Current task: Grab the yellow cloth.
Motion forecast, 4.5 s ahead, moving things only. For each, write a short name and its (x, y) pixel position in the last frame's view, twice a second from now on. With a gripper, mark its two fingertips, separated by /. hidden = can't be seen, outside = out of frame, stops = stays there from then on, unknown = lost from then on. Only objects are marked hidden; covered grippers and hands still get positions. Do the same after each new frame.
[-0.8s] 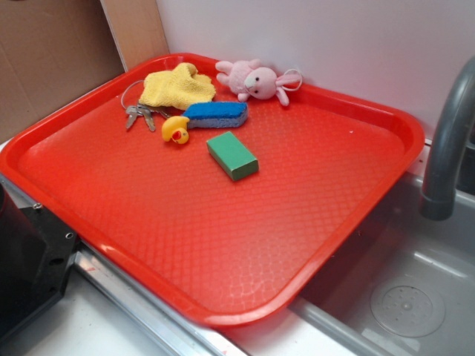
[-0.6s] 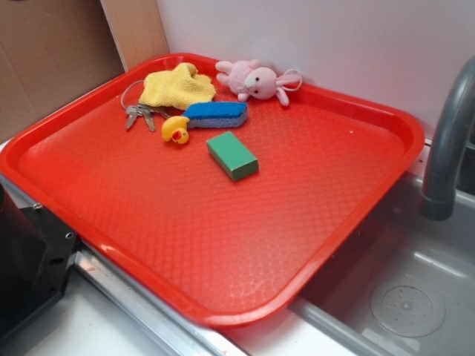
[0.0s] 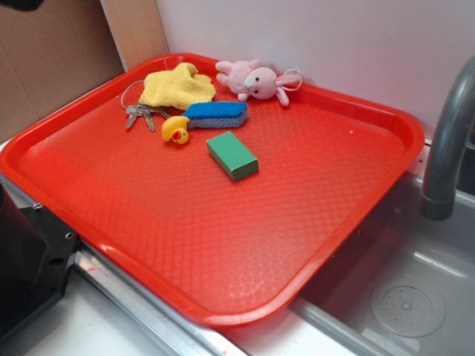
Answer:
yellow cloth: (178, 88) (178, 88) (178, 88) (178, 88) (178, 88) (178, 88) (178, 89) (178, 88) (178, 82) (171, 65)
robot's right gripper: outside outside outside/(27, 3) (78, 26)/(133, 19) (111, 52)/(161, 43) (141, 69)/(190, 62) (145, 82)/(191, 78) (158, 86)/(184, 84) (161, 80)/(175, 80) (153, 36)/(167, 36)

